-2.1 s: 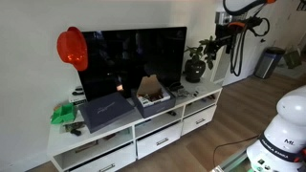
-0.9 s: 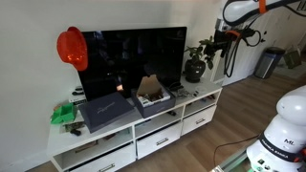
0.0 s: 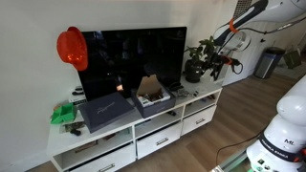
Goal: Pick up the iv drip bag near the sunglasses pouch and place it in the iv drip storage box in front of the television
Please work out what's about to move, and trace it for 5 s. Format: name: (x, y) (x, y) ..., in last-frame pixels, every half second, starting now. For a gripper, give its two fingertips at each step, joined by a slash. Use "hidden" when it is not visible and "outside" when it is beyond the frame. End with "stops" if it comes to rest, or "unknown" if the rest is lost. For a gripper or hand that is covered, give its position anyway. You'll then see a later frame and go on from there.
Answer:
gripper: (211, 76)/(202, 75) (210, 77)/(202, 76) (207, 79)/(199, 77) (199, 80)/(192, 79) (193, 83)/(186, 81) (191, 86)/(184, 84) (190, 87)/(184, 85) (189, 91)/(183, 88) (188, 93)/(183, 90) (186, 92)/(182, 90) (183, 92)/(182, 91)

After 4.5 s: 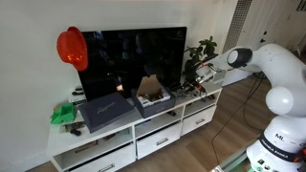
clear IV drip bag: (182, 92) (180, 92) (178, 92) (178, 89) (178, 86) (178, 84) (177, 81) (173, 78) (169, 78) (164, 81) (162, 81)
gripper: (186, 92)/(182, 90) (183, 92)/(182, 91) (181, 91)/(181, 91) (180, 86)/(180, 86) (179, 82)/(178, 82) (179, 81)/(178, 81) (178, 78)/(178, 78) (174, 73)/(174, 73) (166, 74)/(166, 74) (162, 77)/(162, 76) (162, 77)/(162, 77)

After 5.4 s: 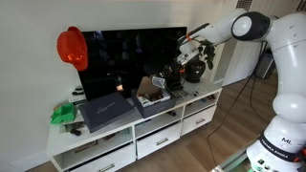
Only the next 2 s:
clear IV drip bag: (159, 82) (154, 88) (152, 91) (151, 94) (149, 97)
gripper: (158, 78)/(158, 78) (154, 82)/(154, 82) (151, 89)/(151, 89) (151, 91)/(150, 90) (156, 87)/(151, 84)

